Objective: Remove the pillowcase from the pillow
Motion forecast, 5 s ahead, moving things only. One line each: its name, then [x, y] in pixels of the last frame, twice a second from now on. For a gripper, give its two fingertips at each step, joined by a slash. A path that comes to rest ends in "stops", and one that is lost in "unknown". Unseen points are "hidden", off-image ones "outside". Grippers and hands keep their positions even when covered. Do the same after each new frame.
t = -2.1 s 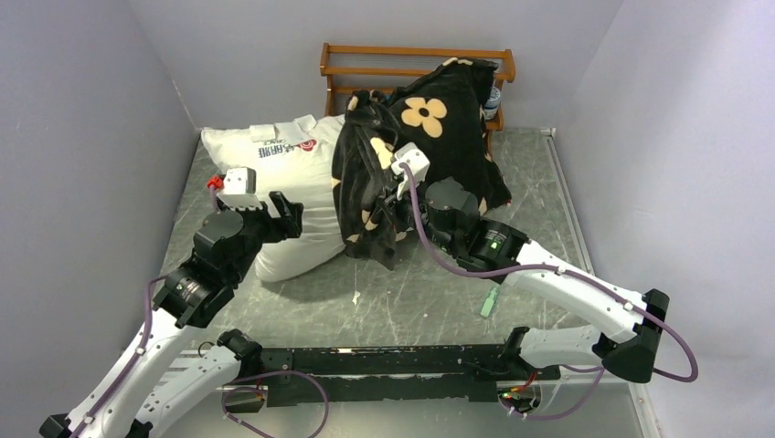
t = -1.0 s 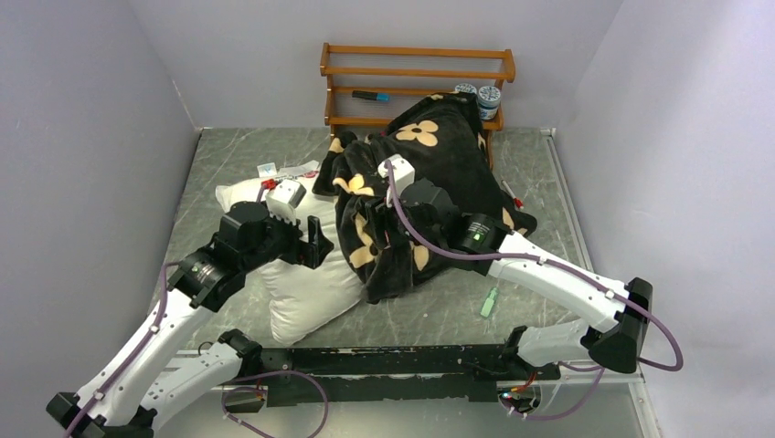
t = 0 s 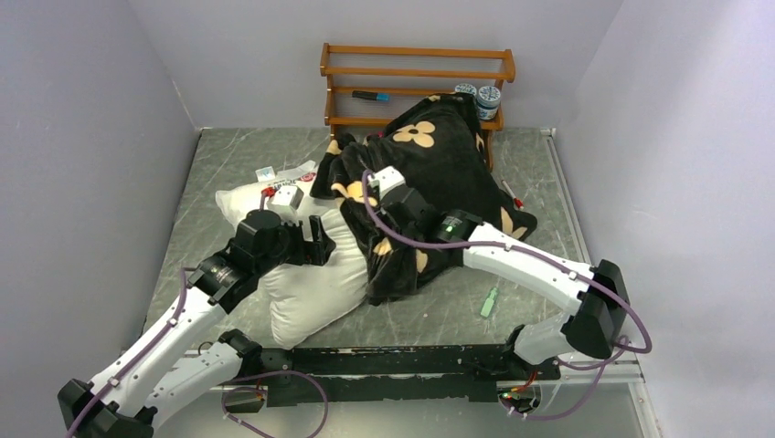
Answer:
black floral pillowcase: [419, 195] [430, 189] [434, 190] [438, 193] [442, 196] [447, 197] [451, 195] [449, 190] stops
robot's left gripper: [304, 240]/[334, 244] [301, 238]/[332, 241] [296, 238]/[328, 241] [296, 238]/[328, 241] [296, 238]/[328, 241] [303, 235]/[334, 243] [310, 230]/[338, 246] [325, 227]/[350, 251] [350, 244]/[371, 276] [367, 267]/[385, 302] [362, 271]/[379, 301]
robot's right gripper: [390, 230]/[391, 229] [449, 206]/[450, 205] [428, 190]/[456, 176] [367, 188]/[390, 159] [378, 169]/[406, 146] [398, 156]/[430, 146] [421, 155]/[453, 151] [440, 159]/[475, 155] [449, 184]/[484, 179] [449, 195]/[483, 190] [448, 200]/[482, 194]

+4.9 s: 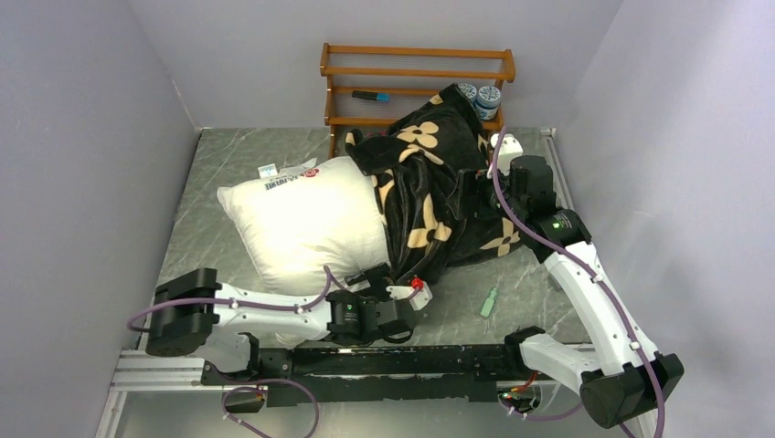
white pillow: [349, 226] [344, 224] [341, 222] [341, 220] [341, 220] [344, 216] [354, 212] [365, 213] [360, 222] [355, 233] [351, 240]
black floral pillowcase: [444, 190] [437, 189] [434, 187] [434, 186] [433, 186] [432, 183] [438, 174] [451, 173] [453, 207] [448, 224] [455, 233]
robot's left gripper: [363, 272]/[380, 302] [357, 263]/[363, 269] [358, 260]/[359, 260] [360, 258]/[361, 258] [358, 257]/[359, 257] [351, 252]/[351, 252] [341, 229]/[341, 230] [327, 218]/[327, 218] [325, 232]/[326, 232] [317, 243]/[339, 254] [318, 227]/[347, 239]
robot's right gripper: [448, 200]/[482, 194] [446, 206]/[478, 200] [439, 227]/[469, 220] [404, 272]/[431, 260] [381, 274]/[408, 264] [401, 259]/[402, 258] [437, 229]/[439, 228] [465, 216]/[467, 216] [468, 238]/[470, 238] [424, 262]/[452, 249] [424, 254]/[460, 241]

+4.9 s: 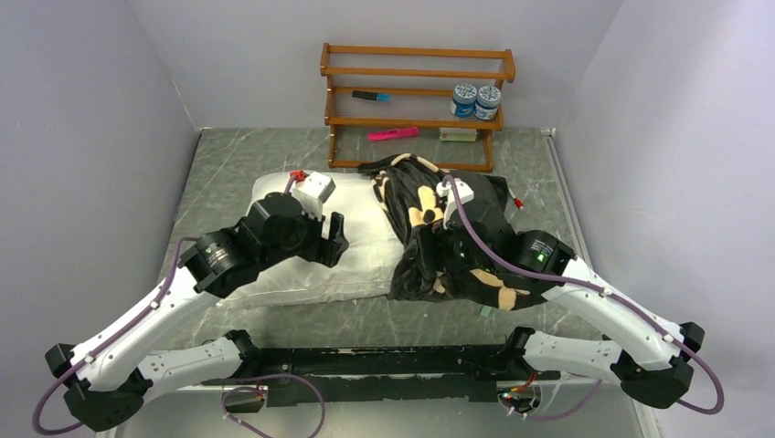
white pillow: [351, 240] [349, 242] [351, 249] [353, 265] [354, 269] [354, 269] [354, 269] [355, 270] [356, 271] [356, 271] [349, 265]
black floral pillowcase: [455, 233] [455, 233] [460, 242] [460, 255] [457, 260] [457, 260] [458, 262] [459, 265] [461, 266] [462, 266] [459, 252]
robot's left gripper: [319, 230]/[348, 243] [304, 197]/[336, 203] [322, 175]/[352, 181] [325, 191]/[352, 199] [322, 204]/[349, 214] [323, 208]/[349, 219] [327, 184]/[354, 196] [349, 185]/[369, 200] [366, 209]/[378, 224] [361, 208]/[361, 208] [336, 201]/[336, 201]
robot's right gripper: [417, 258]/[451, 243] [443, 252]/[482, 243] [439, 258]/[476, 241] [399, 223]/[434, 201] [370, 205]/[401, 182] [400, 197]/[403, 195] [402, 194]/[404, 193] [405, 195]/[407, 193] [403, 196]/[405, 194] [416, 187]/[418, 186] [431, 166]/[433, 165]

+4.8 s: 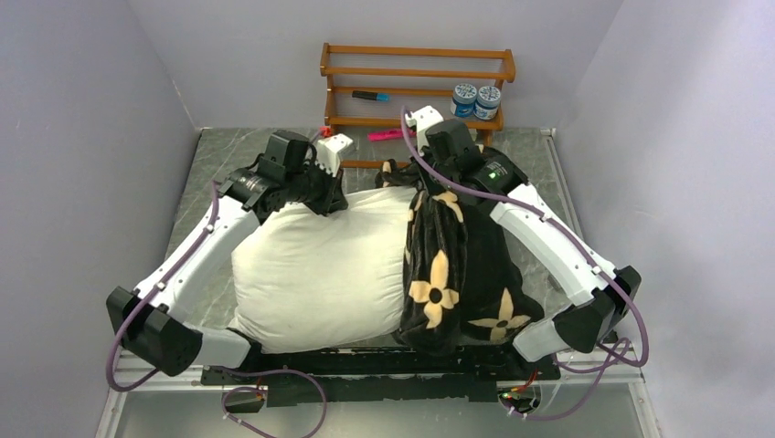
white pillow: [354, 270] [343, 258] [340, 254] [338, 247] [334, 240] [328, 238] [327, 238] [327, 237] [326, 232] [325, 227] [325, 220]
black floral pillowcase: [463, 259] [453, 240] [451, 235] [448, 228] [446, 219] [441, 217] [441, 215] [440, 212] [437, 206] stops
robot's left gripper: [345, 204]/[346, 204] [322, 200]/[322, 200] [312, 203]/[312, 203] [295, 186]/[324, 195] [306, 189]/[338, 207] [338, 232]/[366, 258] [342, 239]/[369, 266] [358, 250]/[383, 280] [366, 256]/[388, 288] [357, 246]/[377, 276] [361, 249]/[363, 250]
robot's right gripper: [427, 176]/[429, 175] [428, 157]/[431, 156] [424, 159]/[426, 158] [419, 156]/[436, 151] [432, 171]/[462, 162] [409, 243]/[440, 233] [403, 262]/[439, 254] [415, 257]/[430, 254] [424, 239]/[425, 239] [424, 235]/[425, 235] [433, 229]/[434, 229]

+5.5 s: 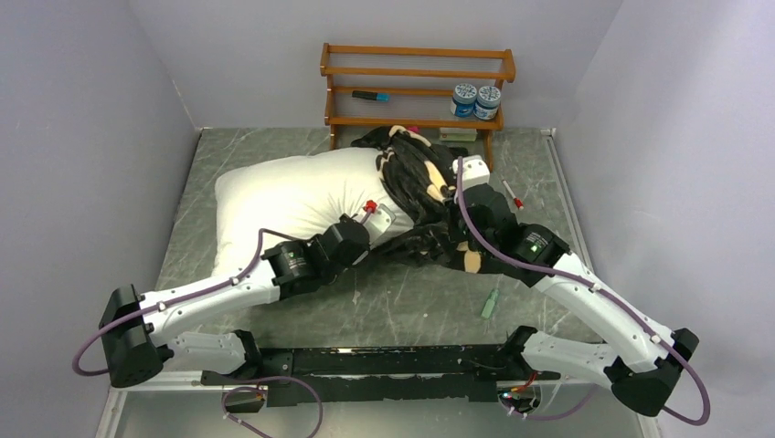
white pillow: [325, 214] [317, 210] [315, 209] [315, 206] [315, 203] [313, 203] [310, 203] [310, 201] [310, 197] [307, 207] [316, 226]
black floral pillowcase: [434, 202] [434, 200] [434, 200] [429, 194] [424, 189] [422, 186] [419, 183] [421, 176] [428, 168] [425, 180] [429, 207]
robot's left gripper: [350, 234]/[351, 234] [335, 216]/[335, 216] [340, 219]/[340, 220] [351, 206]/[351, 206] [352, 205]/[352, 205] [351, 206]/[352, 206] [343, 200]/[344, 201] [333, 191]/[334, 192] [317, 183]/[317, 183] [306, 197]/[306, 197] [318, 233]/[319, 233]
robot's right gripper: [450, 214]/[451, 214] [459, 195]/[461, 195] [441, 198]/[458, 190] [443, 218]/[468, 203] [424, 245]/[442, 235] [410, 224]/[428, 220] [430, 214]/[431, 214] [455, 201]/[456, 201] [475, 183]/[477, 182] [473, 196]/[491, 190] [471, 193]/[506, 179]

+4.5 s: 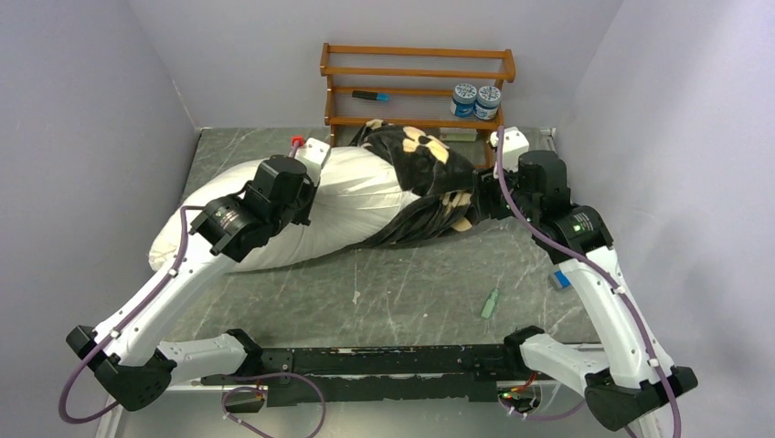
white pillow: [306, 208] [317, 227] [319, 245] [321, 262] [324, 263] stops
black floral pillowcase: [425, 182] [430, 209] [435, 231] [439, 254] [441, 256] [442, 257] [442, 263] [443, 266] [450, 262] [458, 246] [458, 249]
robot's left gripper: [306, 198]/[306, 198] [318, 236]/[320, 237] [308, 235]/[336, 256] [322, 197]/[353, 214] [313, 176]/[345, 187] [330, 178]/[358, 190] [345, 174]/[368, 188] [360, 187]/[376, 202] [363, 195]/[363, 195] [348, 196]/[348, 196] [344, 205]/[344, 205]
robot's right gripper: [473, 197]/[493, 190] [470, 192]/[505, 177] [434, 180]/[464, 168] [397, 173]/[425, 161] [367, 183]/[394, 169] [390, 194]/[408, 186] [402, 189]/[403, 188] [409, 189]/[411, 188] [428, 181]/[430, 181] [454, 171]/[456, 171] [410, 161]/[437, 145]

